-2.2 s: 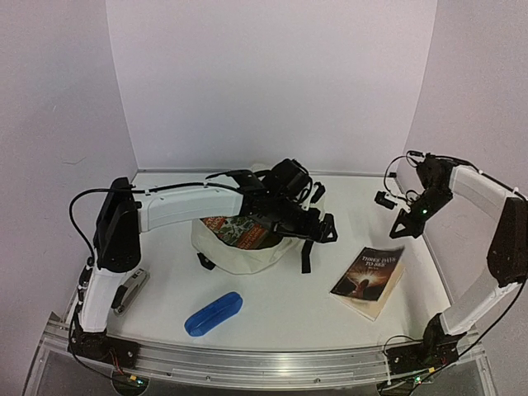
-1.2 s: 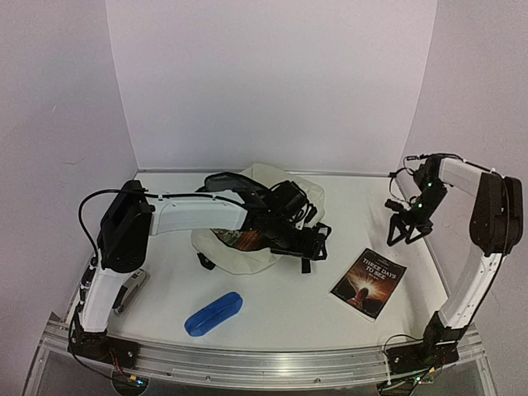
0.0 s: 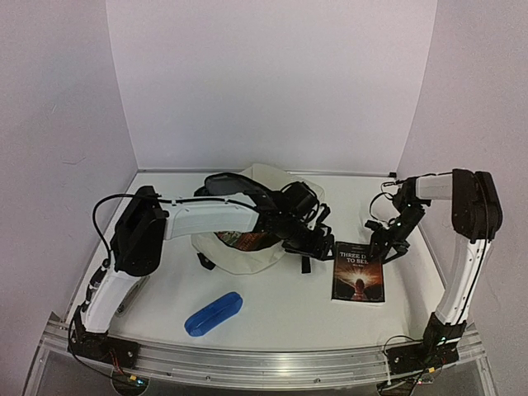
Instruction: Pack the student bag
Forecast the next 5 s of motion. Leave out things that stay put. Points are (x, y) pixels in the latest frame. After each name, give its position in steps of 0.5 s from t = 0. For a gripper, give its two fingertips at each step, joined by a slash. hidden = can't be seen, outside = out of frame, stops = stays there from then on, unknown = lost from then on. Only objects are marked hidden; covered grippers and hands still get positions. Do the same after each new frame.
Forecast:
dark Three Days to See book: (359, 273) (351, 274) (346, 273) (349, 246) (348, 210) (325, 204) (267, 188) (184, 158) (149, 162) (165, 180) (201, 197)
robot's left gripper: (312, 253)/(335, 258) (318, 273)/(334, 277) (317, 274)/(333, 278) (303, 259)/(329, 262) (307, 218)/(329, 212) (322, 207)/(323, 207) (263, 209)/(264, 208) (161, 156)/(161, 154) (146, 174)/(146, 172) (160, 191)/(161, 190) (210, 212)/(210, 211)
robot's right gripper: (363, 255)/(374, 260) (358, 252)/(363, 257) (348, 254)/(351, 259) (355, 223)/(355, 223) (360, 181)/(360, 181) (354, 174)/(354, 175) (314, 161)/(323, 159) (242, 198)/(256, 183) (226, 230)/(238, 210) (241, 202)/(241, 202) (247, 182)/(247, 182)

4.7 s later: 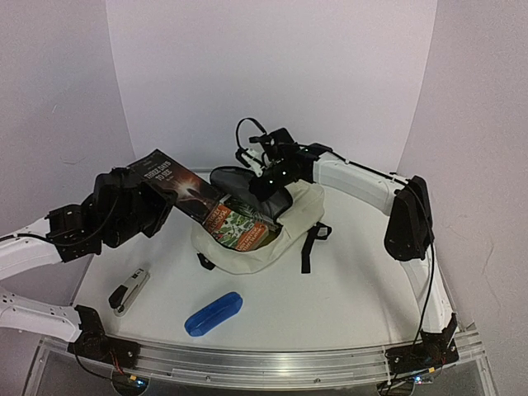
dark Three Days to See book: (175, 187) (215, 202) (232, 217) (231, 219) (230, 220) (232, 222) (235, 224) stops
robot's left gripper: (173, 196)/(174, 194) (220, 211)/(220, 209) (225, 223)/(225, 220) (214, 209)/(227, 187) (191, 228)/(211, 209) (170, 223)/(182, 209) (189, 232)/(202, 217) (192, 237)/(202, 226) (201, 223)/(201, 223) (189, 232)/(200, 217) (196, 238)/(206, 225)
robot's right gripper: (245, 196)/(245, 196) (245, 183)/(245, 183) (244, 183)/(244, 183) (243, 187)/(243, 187) (244, 193)/(244, 193) (251, 194)/(251, 194) (251, 192)/(251, 192) (234, 178)/(239, 175) (210, 220)/(213, 218) (213, 226)/(216, 224) (214, 221)/(217, 220)

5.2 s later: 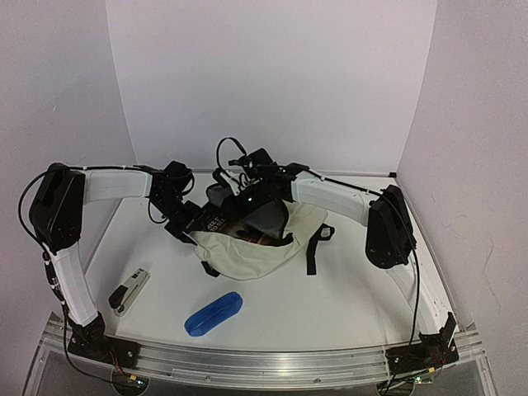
dark Three Days to See book: (238, 226) (232, 224) (229, 221) (229, 220) (229, 220) (232, 220) (257, 211) hidden hidden hidden hidden
cream backpack: (261, 224) (260, 222) (260, 220) (261, 219) (261, 221) (263, 220) (282, 210) (306, 210) (308, 222) stops
robot's left gripper: (197, 243)/(207, 231) (202, 238)/(202, 238) (200, 222)/(200, 222) (201, 221)/(201, 220) (208, 223)/(210, 220) (210, 222)/(212, 221) (242, 212)/(242, 212) (255, 211)/(266, 200) (230, 189)/(245, 175) (236, 210)/(253, 201) (235, 222)/(253, 212)
robot's right gripper: (214, 223)/(217, 221) (213, 228)/(216, 226) (215, 237)/(218, 234) (235, 234)/(242, 225) (248, 185)/(260, 178) (240, 220)/(241, 220) (272, 180)/(272, 180) (288, 202)/(288, 202) (315, 253)/(315, 242) (310, 219)/(311, 215) (296, 247)/(298, 242)

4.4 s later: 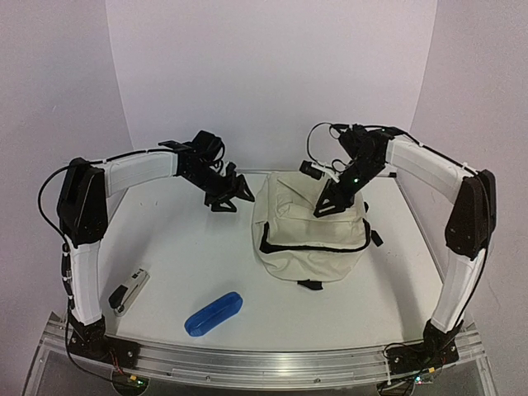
cream backpack: (309, 226) (308, 224) (307, 223) (304, 221) (295, 220) (287, 218) (280, 217) (281, 218) (281, 219) stops
robot's left gripper: (237, 209)/(254, 199) (236, 219)/(253, 209) (233, 234)/(252, 221) (256, 236)/(260, 234) (217, 206)/(223, 202) (236, 194)/(252, 191) (278, 220)/(293, 223) (305, 239)/(309, 241) (303, 237)/(306, 238) (278, 235)/(287, 236) (286, 237)/(297, 242)
robot's right gripper: (310, 215)/(311, 209) (304, 249)/(306, 246) (258, 221)/(265, 214) (318, 171)/(328, 169) (343, 210)/(349, 214) (326, 225)/(333, 233) (315, 238)/(320, 242) (320, 244)/(320, 244) (321, 240)/(321, 240) (315, 242)/(315, 241) (329, 221)/(331, 213)

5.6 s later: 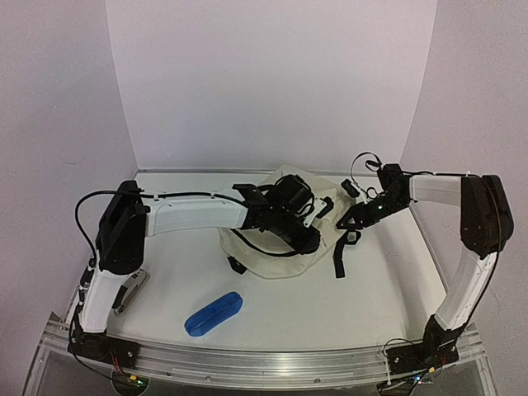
cream backpack: (282, 222) (284, 222) (284, 222) (283, 221) (280, 220) (279, 220) (279, 220) (279, 220) (289, 217) (306, 216) (305, 217)
robot's left gripper: (315, 245)/(318, 247) (311, 248)/(318, 253) (307, 246)/(318, 252) (310, 243)/(310, 243) (306, 237)/(306, 237) (294, 245)/(294, 245) (297, 242)/(297, 242) (296, 244)/(296, 244) (270, 237)/(270, 237) (255, 226)/(267, 228) (307, 230)/(319, 234)
robot's right gripper: (334, 224)/(338, 224) (335, 222)/(339, 221) (333, 224)/(338, 223) (333, 221)/(338, 221) (331, 220)/(336, 220) (333, 220)/(336, 217) (322, 235)/(317, 218) (307, 235)/(306, 232) (323, 223)/(323, 223) (346, 217)/(346, 217) (341, 224)/(341, 224)

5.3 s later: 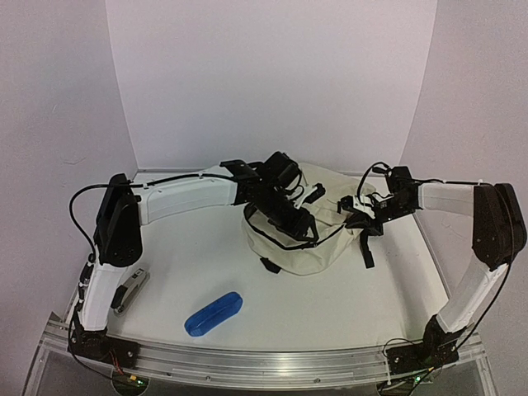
robot's left gripper: (308, 236)/(318, 241) (309, 242)/(315, 246) (313, 239)/(314, 239) (310, 240)/(314, 242) (310, 242)/(310, 242) (280, 247)/(280, 247) (278, 230)/(278, 230) (283, 242)/(283, 242) (269, 253)/(280, 256) (272, 248)/(288, 253) (284, 252)/(284, 252)
robot's right gripper: (341, 224)/(341, 224) (341, 224)/(341, 224) (341, 224)/(341, 224) (341, 224)/(341, 224) (341, 224)/(341, 224) (347, 227)/(347, 227) (353, 237)/(350, 217) (319, 256)/(314, 236) (301, 257)/(299, 239) (300, 259)/(299, 242) (300, 259)/(299, 246)

